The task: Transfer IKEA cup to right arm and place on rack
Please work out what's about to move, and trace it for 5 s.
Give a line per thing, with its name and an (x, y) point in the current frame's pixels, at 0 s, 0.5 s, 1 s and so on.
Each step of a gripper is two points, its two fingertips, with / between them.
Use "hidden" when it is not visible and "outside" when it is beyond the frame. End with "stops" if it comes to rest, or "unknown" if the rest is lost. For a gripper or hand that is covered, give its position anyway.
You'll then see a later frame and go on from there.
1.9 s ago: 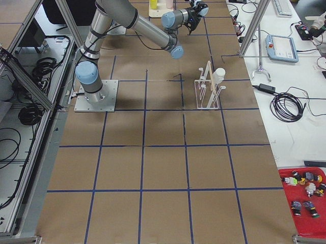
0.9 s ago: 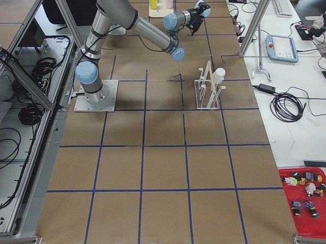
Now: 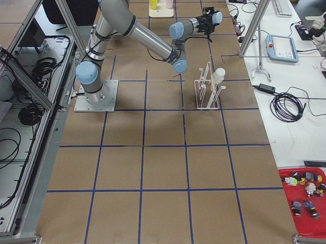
light blue cup: (216, 18) (222, 29) (229, 43) (233, 63) (232, 71) (231, 75) (230, 78) (228, 81) (228, 82) (227, 83) (225, 85)
robot's left gripper: outside outside outside/(190, 1) outside outside stops
robot's right gripper: (218, 12)/(219, 23) (224, 21)/(228, 31) (231, 38)/(237, 47) (235, 54)/(240, 63) (233, 63)/(238, 71) (231, 70)/(235, 78) (231, 72)/(235, 80) (230, 73)/(234, 81) (229, 74)/(234, 82) stops

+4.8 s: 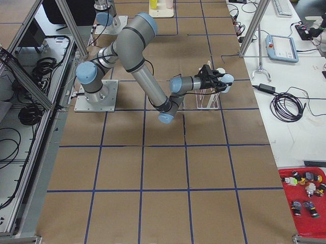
light blue cup: (226, 83) (224, 87) (221, 91) stops
robot's right gripper: (228, 75)/(232, 83) (226, 73)/(232, 85) (228, 70)/(234, 82) (228, 61)/(234, 74) (224, 60)/(228, 74) (208, 60)/(209, 72) (187, 46)/(188, 58) (166, 32)/(167, 44) (161, 34)/(161, 45) (165, 35)/(167, 44) (166, 36)/(168, 46)

